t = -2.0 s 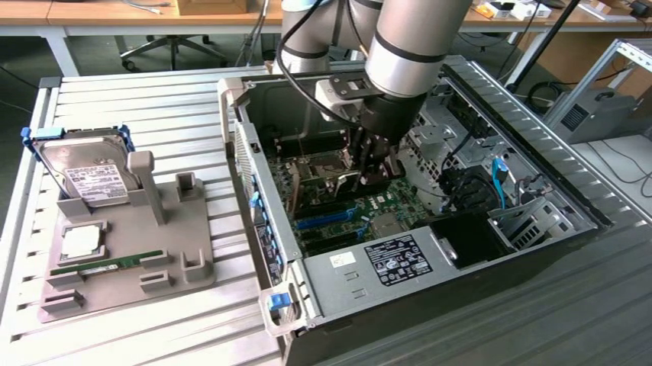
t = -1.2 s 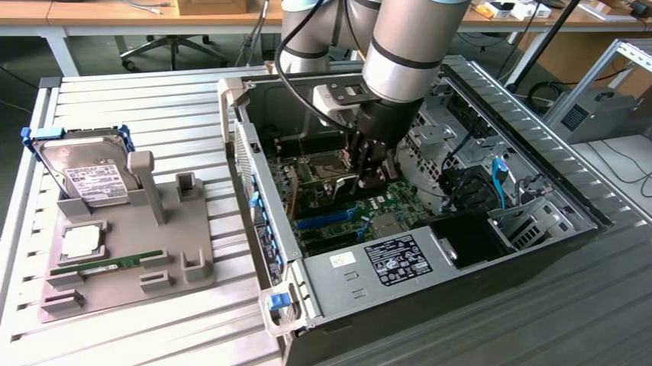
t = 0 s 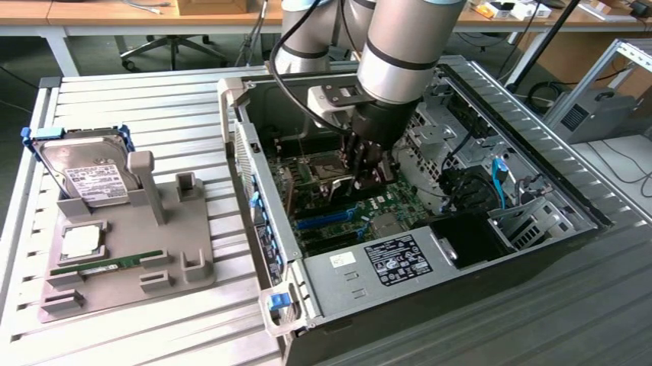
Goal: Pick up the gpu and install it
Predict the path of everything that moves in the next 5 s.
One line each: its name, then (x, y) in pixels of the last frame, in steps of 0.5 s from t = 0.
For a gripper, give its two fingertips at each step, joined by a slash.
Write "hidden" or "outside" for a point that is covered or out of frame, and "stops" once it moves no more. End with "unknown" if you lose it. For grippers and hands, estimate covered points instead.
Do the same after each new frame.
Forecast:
graphics card: (338, 189) (338, 190) (336, 193) (334, 195) (331, 196) stops
gripper: (350, 179)/(355, 188) (351, 182)/(356, 191) (349, 185)/(354, 194) (345, 187)/(349, 196) (344, 188)/(348, 197) (342, 188)/(346, 197) stops

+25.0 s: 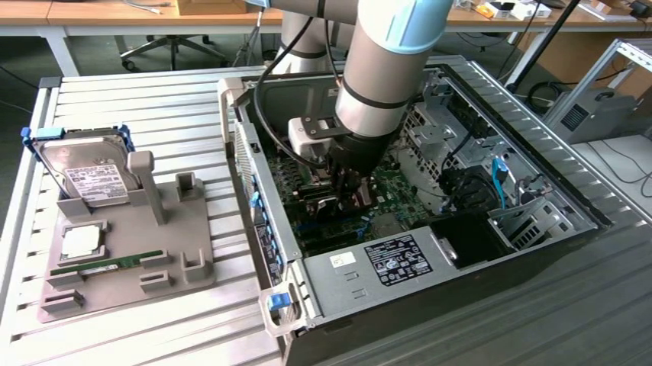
gripper: (335, 199)/(339, 208) (335, 199)/(338, 208) (333, 199)/(337, 208) (333, 200)/(336, 209) (333, 200)/(336, 209) (333, 200)/(336, 209) (332, 198)/(337, 210) (332, 197)/(337, 210) (334, 192)/(339, 205) (337, 179)/(342, 193) (340, 167)/(346, 181)

